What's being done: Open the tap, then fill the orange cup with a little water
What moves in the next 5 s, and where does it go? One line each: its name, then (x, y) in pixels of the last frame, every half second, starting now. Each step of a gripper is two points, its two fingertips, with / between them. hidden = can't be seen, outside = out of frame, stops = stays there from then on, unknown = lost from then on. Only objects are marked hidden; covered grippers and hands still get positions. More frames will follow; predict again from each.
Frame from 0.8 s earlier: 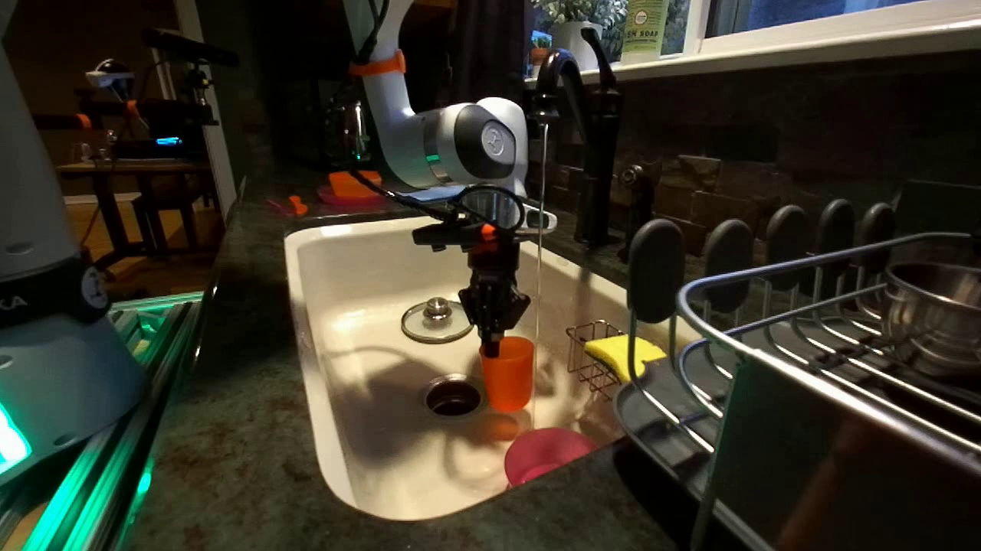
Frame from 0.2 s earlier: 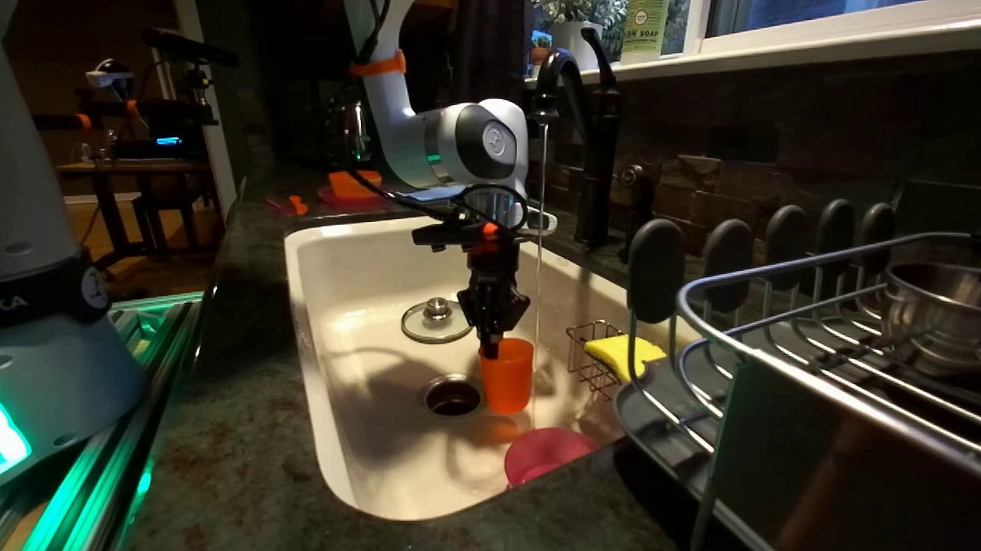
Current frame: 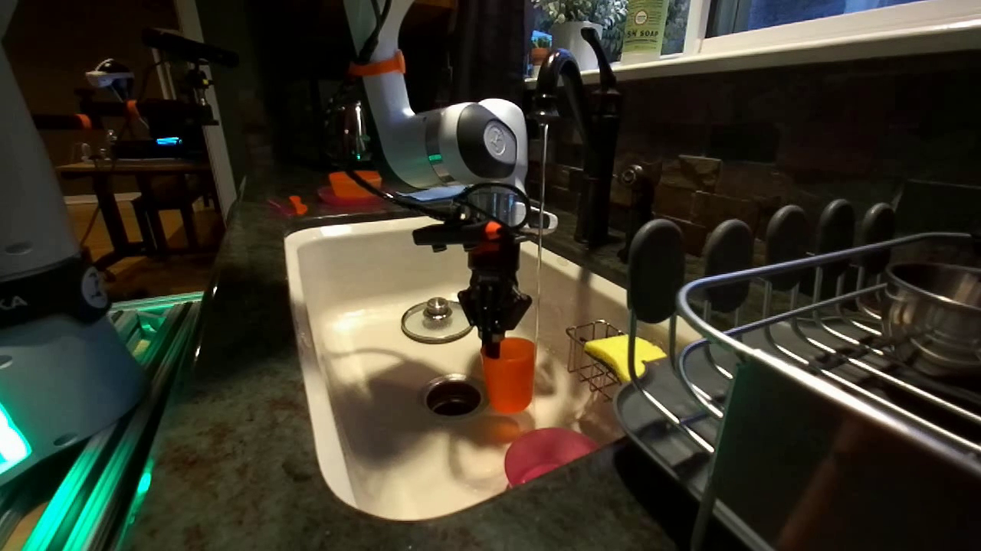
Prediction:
gripper: (492, 357)/(490, 357) (496, 357)/(494, 356) (498, 357)/(496, 357) (499, 358)/(497, 357) (499, 358)/(497, 357) (499, 358)/(497, 357) (499, 357)/(496, 357) (493, 353)/(490, 353) (482, 346)/(479, 346) (484, 341)/(482, 340) (487, 342)/(474, 337)

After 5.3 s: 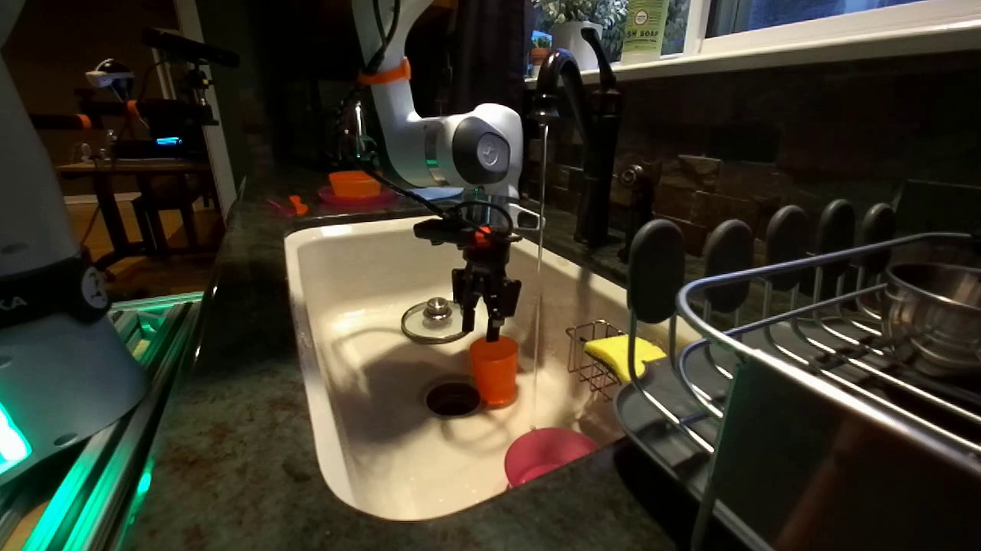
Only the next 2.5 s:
gripper: (492, 339)/(469, 331) (494, 323)/(465, 312) (489, 297)/(471, 289) (484, 279)/(478, 272) (463, 266)/(466, 259) (452, 261)/(459, 256)

